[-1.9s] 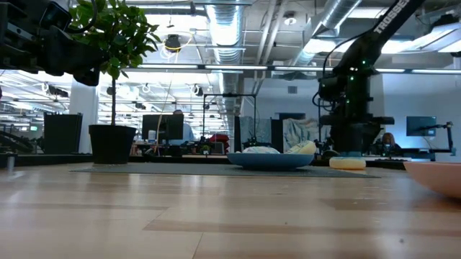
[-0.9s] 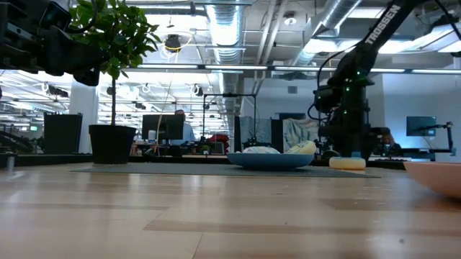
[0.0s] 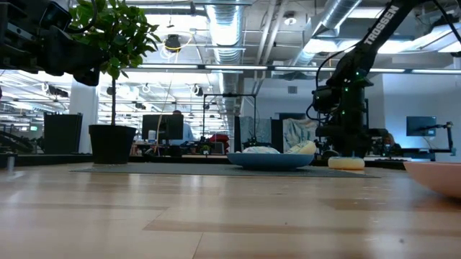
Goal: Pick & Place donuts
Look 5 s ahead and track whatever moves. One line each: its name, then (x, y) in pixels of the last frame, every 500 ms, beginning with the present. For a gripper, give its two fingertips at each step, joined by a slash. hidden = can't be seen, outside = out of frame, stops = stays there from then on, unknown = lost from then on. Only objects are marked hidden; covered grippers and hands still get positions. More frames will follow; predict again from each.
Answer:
yellow glazed donut: (346, 163) (335, 148) (328, 146) (308, 128) (267, 119) (265, 138) (269, 142) stops
blue plate: (270, 160) (270, 160) (264, 160) stops
white iced donut: (261, 153) (261, 153) (254, 153) stops
pale yellow striped donut: (300, 151) (300, 151) (293, 153) (289, 153) stops
robot's right gripper: (348, 165)/(356, 165) (338, 149)/(344, 149) (323, 153)/(329, 153) (311, 126)/(317, 128) (265, 124)/(271, 125) (269, 139)/(275, 140) (270, 139)/(281, 140) (270, 137)/(286, 139) (269, 103)/(284, 107) (281, 97)/(292, 100) (312, 95)/(312, 96)

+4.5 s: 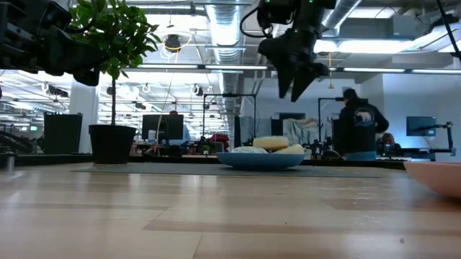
robot's right gripper: (281, 97)/(292, 100) (312, 95)/(312, 96) (364, 84)/(363, 84) (345, 63)/(345, 63) (364, 67)/(363, 67) (374, 56)/(374, 56) (367, 62)/(367, 62) stops

